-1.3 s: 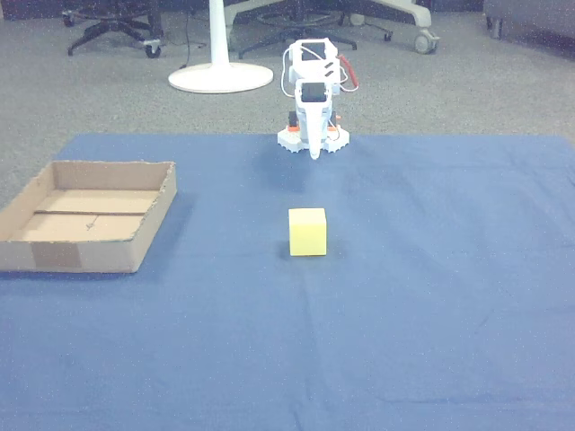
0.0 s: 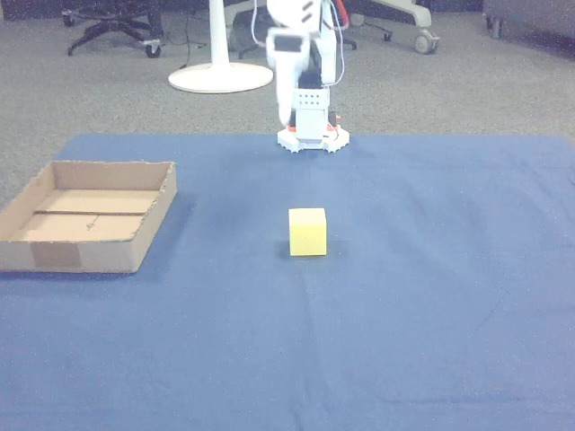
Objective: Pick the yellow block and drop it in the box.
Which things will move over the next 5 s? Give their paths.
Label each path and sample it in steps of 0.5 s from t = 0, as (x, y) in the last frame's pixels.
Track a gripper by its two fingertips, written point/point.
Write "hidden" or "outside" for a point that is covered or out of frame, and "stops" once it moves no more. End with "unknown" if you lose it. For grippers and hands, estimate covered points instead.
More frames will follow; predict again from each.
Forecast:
yellow block: (307, 232) (309, 228) (310, 225) (283, 197) (141, 71) (80, 150) (102, 198) (118, 209) stops
white robot gripper: (284, 125)/(285, 123) (289, 163)/(288, 163) (294, 201)/(292, 203) (268, 203)/(268, 208) (116, 61)/(135, 76) (55, 140)/(76, 149) (70, 181)/(86, 188) (170, 94)/(178, 101) (284, 107)/(285, 108) (315, 159)/(315, 155) (310, 159)/(310, 155)

